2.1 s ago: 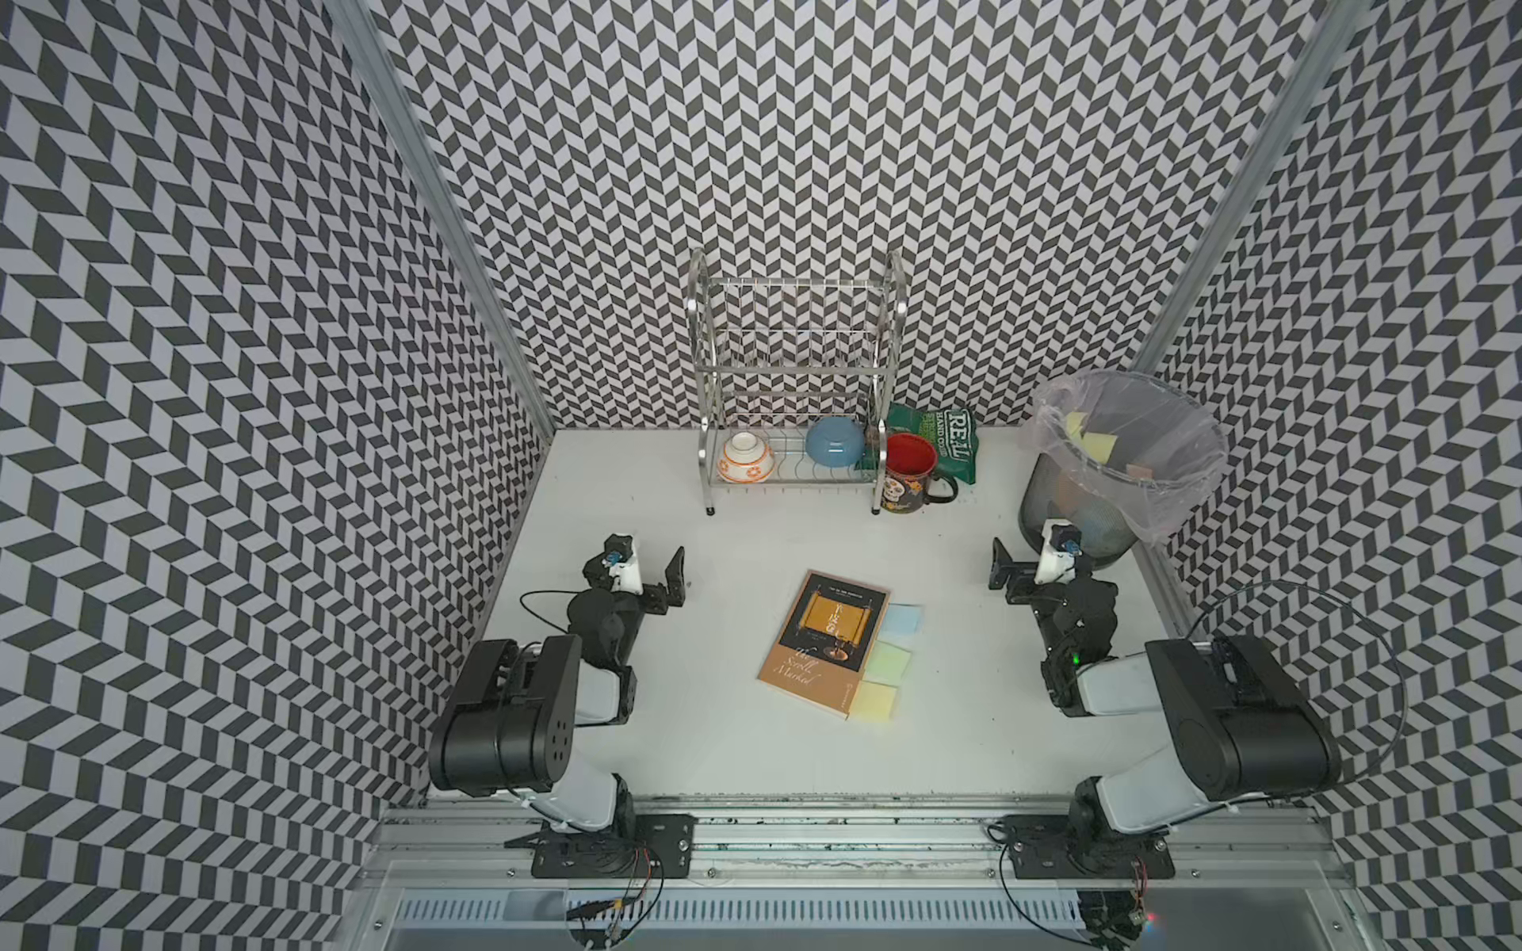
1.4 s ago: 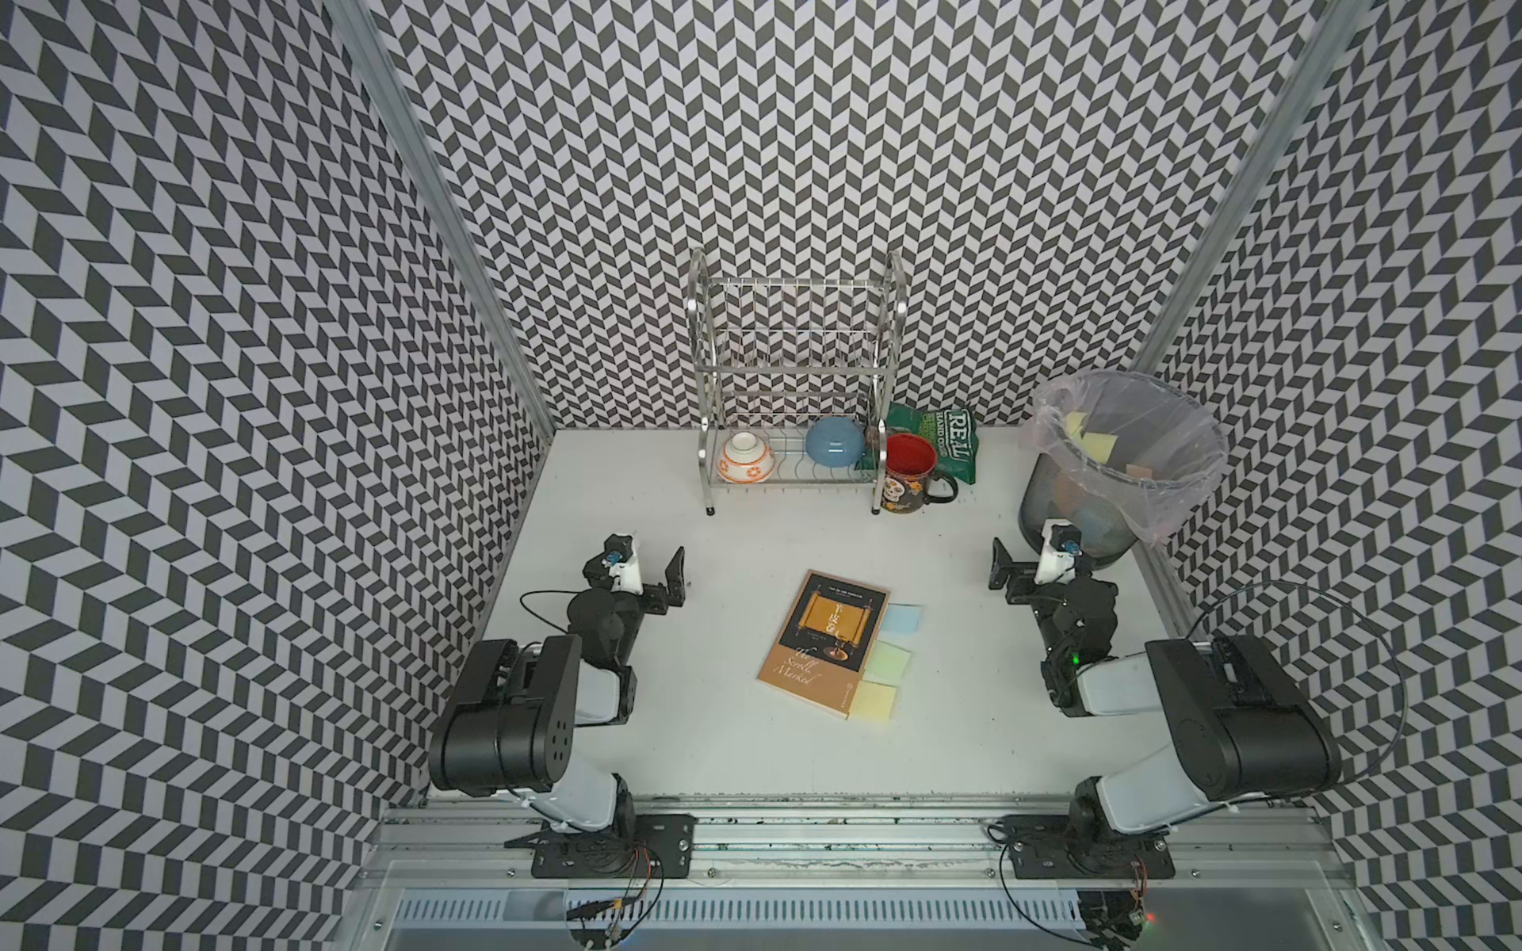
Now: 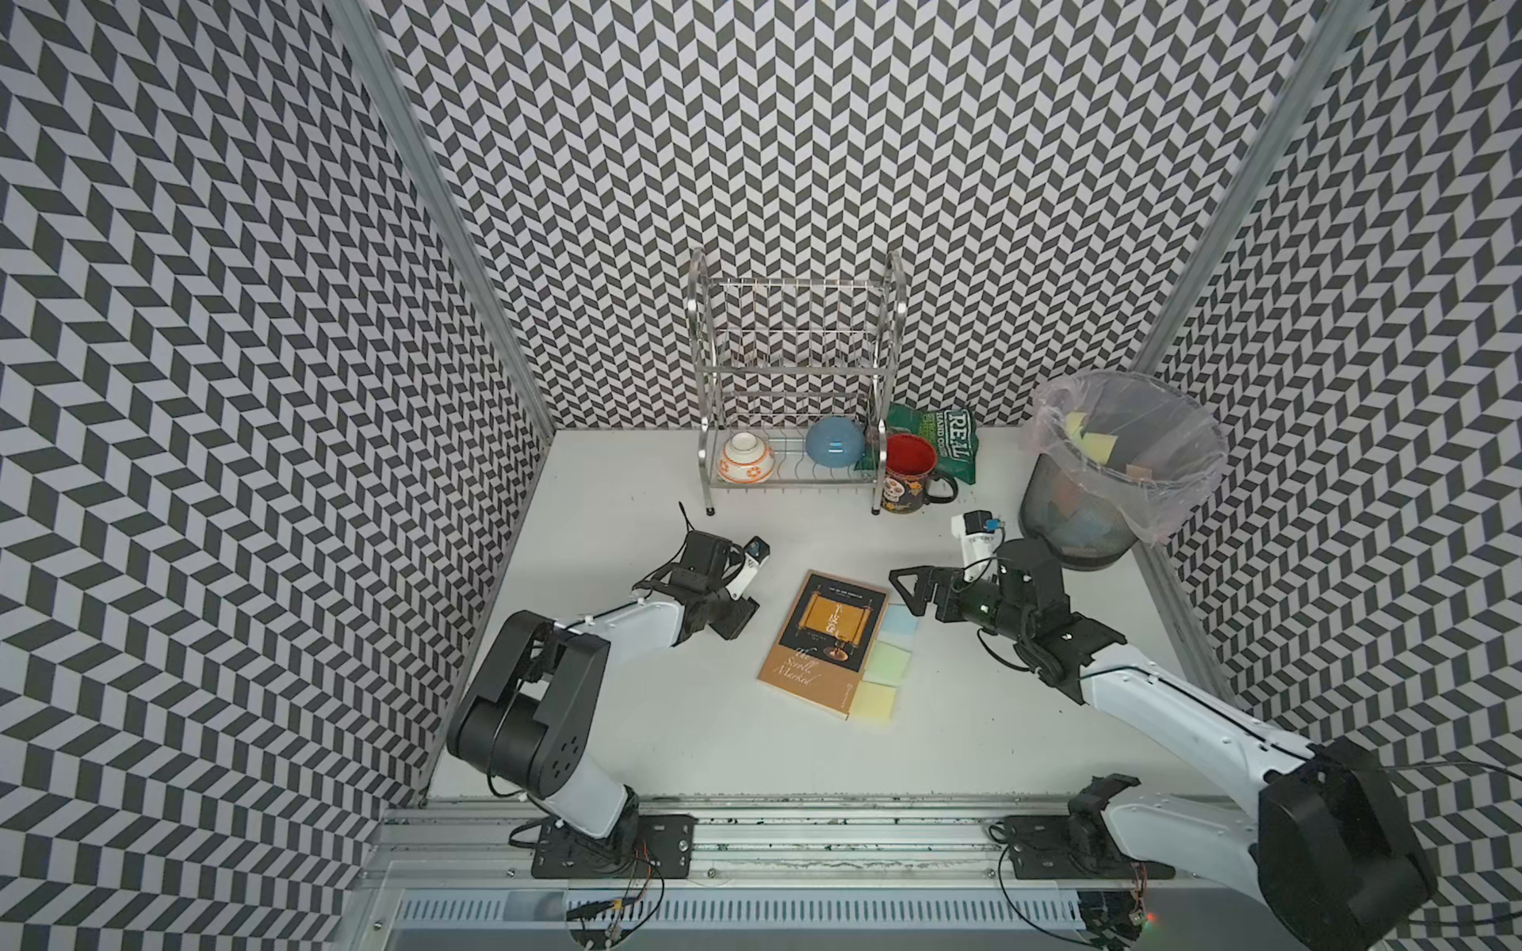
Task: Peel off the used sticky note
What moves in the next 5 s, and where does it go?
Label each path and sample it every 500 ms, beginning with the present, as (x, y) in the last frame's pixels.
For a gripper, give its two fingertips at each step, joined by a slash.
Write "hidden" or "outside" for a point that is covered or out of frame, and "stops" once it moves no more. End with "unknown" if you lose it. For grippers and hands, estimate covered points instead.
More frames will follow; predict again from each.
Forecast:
yellow sticky note: (873, 701) (873, 701) (892, 697) (892, 697) (893, 696) (899, 692) stops
robot's left gripper: (727, 589)/(752, 610) (749, 605)/(773, 633) (754, 624)/(777, 655) (748, 624)/(773, 659) (756, 629)/(779, 664) (760, 626)/(784, 660) (752, 621)/(776, 656) (755, 603)/(780, 640) (754, 611)/(778, 647) (764, 607)/(787, 645) (789, 624)/(813, 690)
robot's right gripper: (893, 573)/(935, 574) (890, 587)/(932, 593) (855, 596)/(896, 604) (849, 604)/(891, 615) (845, 602)/(885, 613) (841, 599)/(877, 610) (833, 603)/(858, 609) (823, 603)/(842, 607) (839, 600)/(853, 604) stops

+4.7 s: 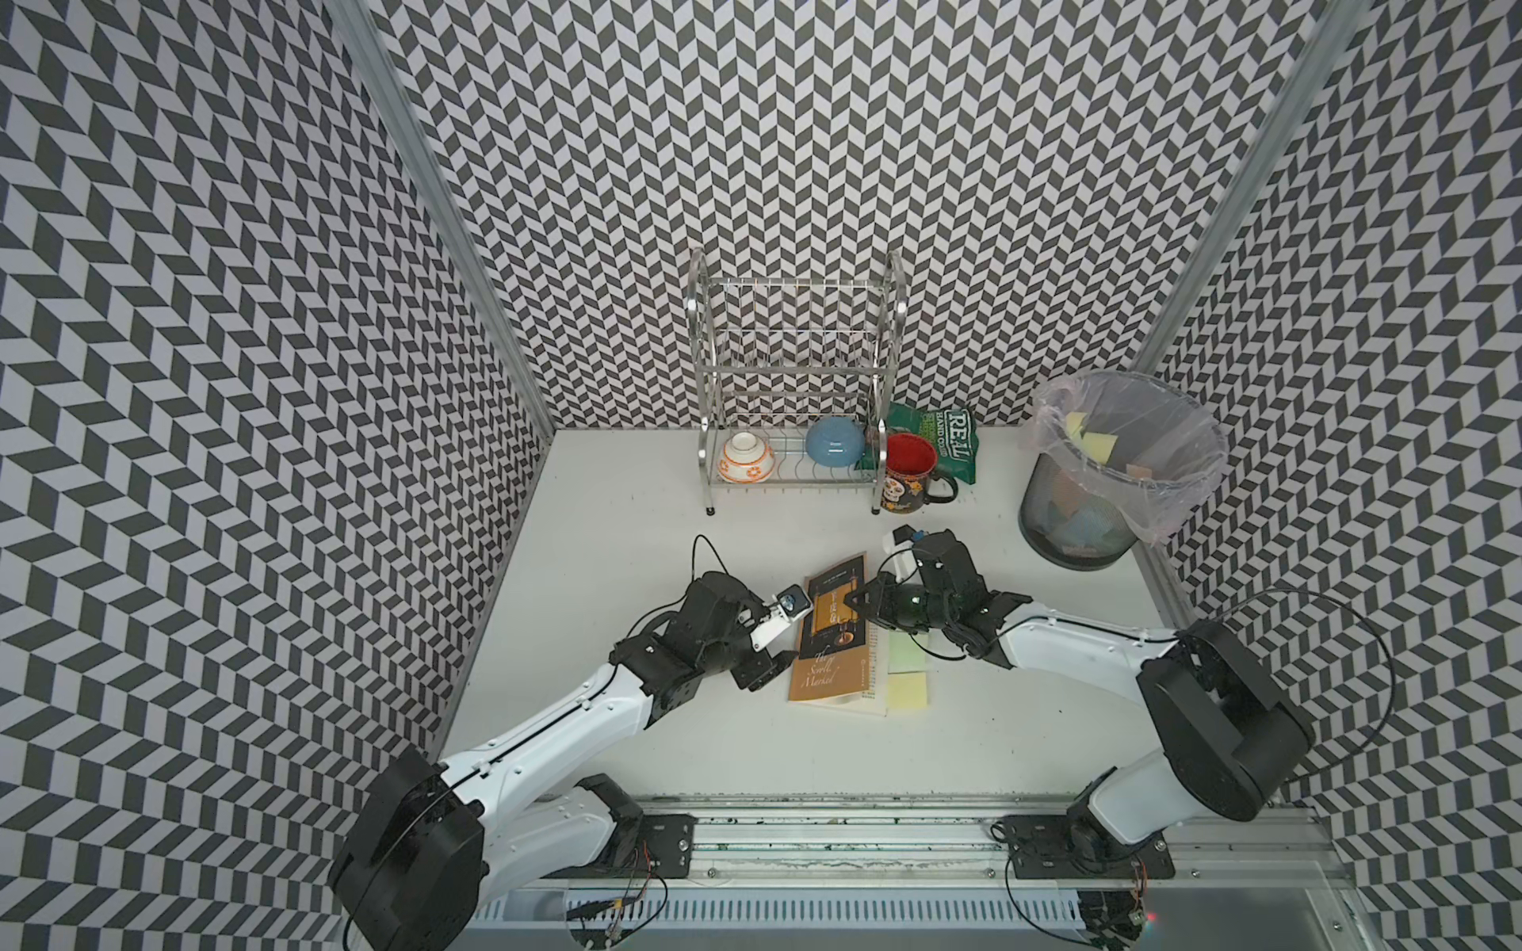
blue sticky note: hidden hidden hidden hidden hidden (907, 607) (903, 609) (910, 597) (951, 542) (992, 486) (1106, 403)
yellow sticky note: (906, 689) (906, 688) (905, 684) (902, 682) (898, 681) (889, 681) (881, 682) stops
robot's left gripper: (771, 611)/(795, 653) (803, 638)/(821, 707) (828, 644)/(847, 713) (824, 625)/(846, 674) (829, 641)/(835, 654) (824, 645)/(825, 647) (814, 635)/(815, 637) stops
robot's right gripper: (844, 599)/(846, 600) (841, 590)/(842, 591) (840, 584)/(841, 586) (839, 578)/(841, 580) (841, 576)/(842, 577) (835, 558)/(852, 573) (903, 557)/(925, 574) (905, 625)/(925, 637) (916, 608)/(918, 609) (970, 551)/(972, 552) (1115, 411)/(1118, 413)

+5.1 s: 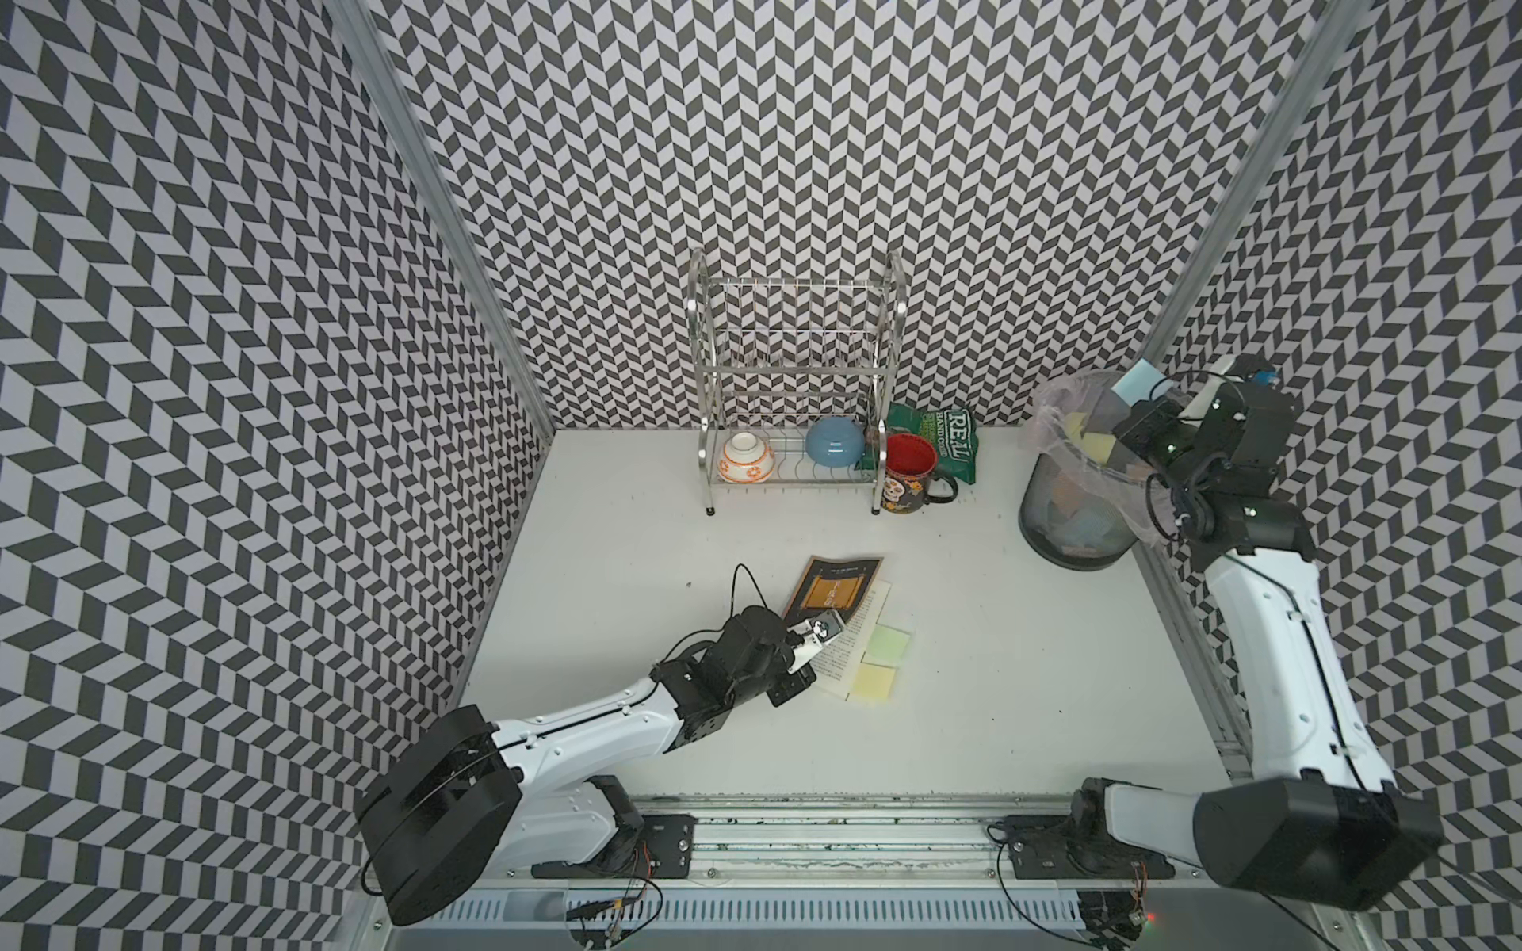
robot's left gripper: (811, 640)/(812, 641) (811, 640)/(812, 641) (811, 639)/(814, 645) (808, 600)/(835, 662) (749, 590)/(786, 634) stops
robot's right gripper: (1139, 405)/(1141, 407) (1132, 380)/(1159, 404) (1074, 381)/(1109, 405) (903, 593)/(932, 604) (859, 624)/(887, 637) (849, 625)/(876, 641) (847, 626)/(873, 642) (841, 626)/(867, 642) (833, 619)/(855, 635) (842, 624)/(870, 640) (839, 630)/(867, 646)

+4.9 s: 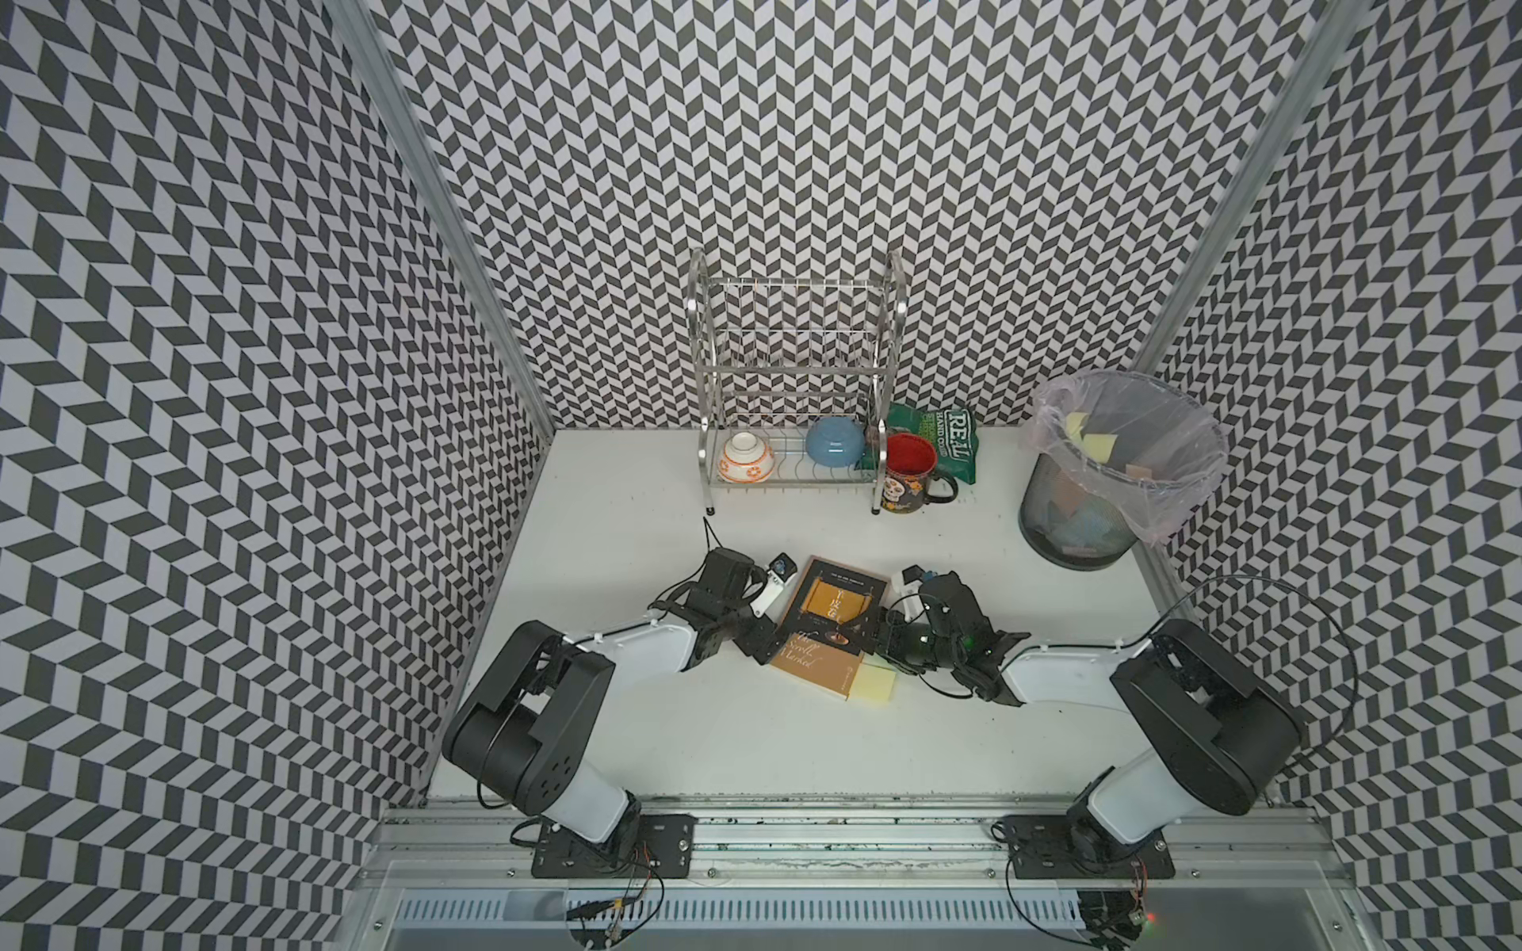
yellow sticky note: (873, 682) (872, 677) (871, 672) (870, 666) (866, 658) (857, 654) (869, 667) stops
robot's left gripper: (750, 591)/(788, 632) (750, 591)/(788, 632) (750, 591)/(788, 632) (750, 591)/(788, 631) (750, 591)/(788, 631) (750, 591)/(788, 631) (750, 591)/(788, 631) (751, 591)/(788, 631) (751, 578)/(786, 626) (790, 632)/(810, 695) (796, 623)/(818, 683)
robot's right gripper: (840, 630)/(868, 646) (838, 630)/(867, 645) (834, 623)/(864, 637) (832, 620)/(861, 632) (827, 615)/(857, 625) (824, 614)/(856, 621) (824, 612)/(859, 617) (821, 627)/(850, 635) (822, 617)/(834, 621) stops

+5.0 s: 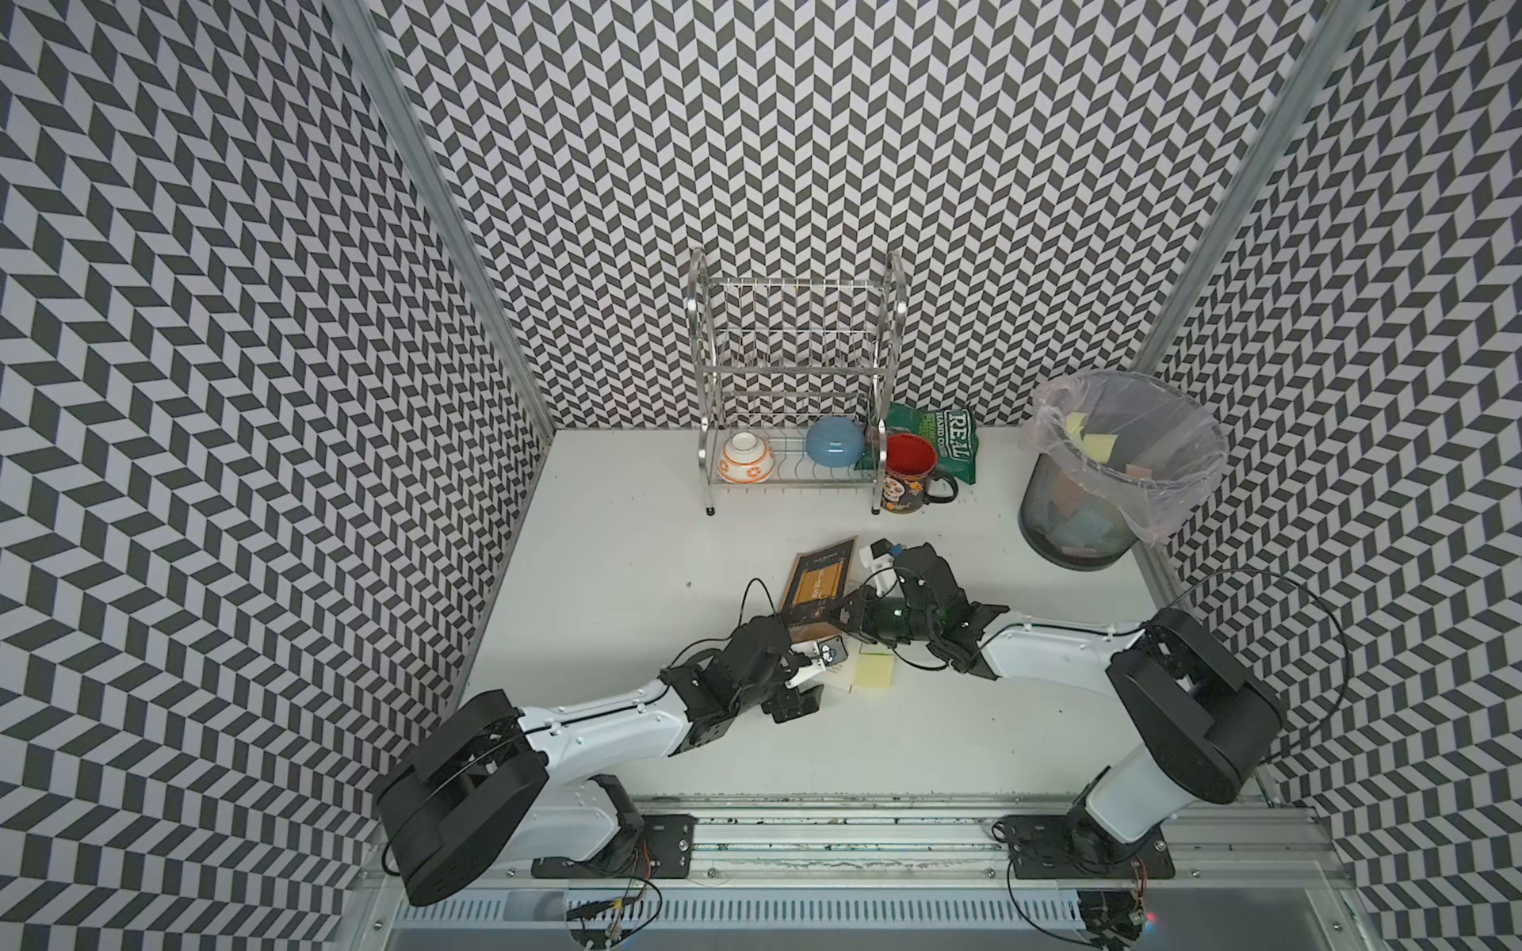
orange and black book: (816, 613) (818, 616) (816, 618) (800, 613) (784, 609) (768, 604) stops
green sticky note: (880, 632) (880, 632) (878, 635) (857, 635) (836, 635) (816, 635) stops
yellow sticky note: (873, 670) (873, 670) (870, 670) (845, 668) (820, 666) (794, 663) stops
robot's left gripper: (796, 623)/(818, 683) (795, 619)/(814, 657) (802, 636)/(803, 638) (773, 616)/(774, 617) (745, 603)/(746, 604) (724, 599)/(724, 600) (716, 594)/(716, 595) stops
robot's right gripper: (821, 614)/(825, 616) (818, 611)/(827, 616) (817, 607)/(830, 614) (844, 576)/(862, 585) (854, 611)/(882, 618) (820, 623)/(847, 622) (803, 636)/(824, 632) (816, 642)/(820, 642) (833, 621)/(835, 621) (837, 624)/(844, 624) (800, 629)/(824, 623)

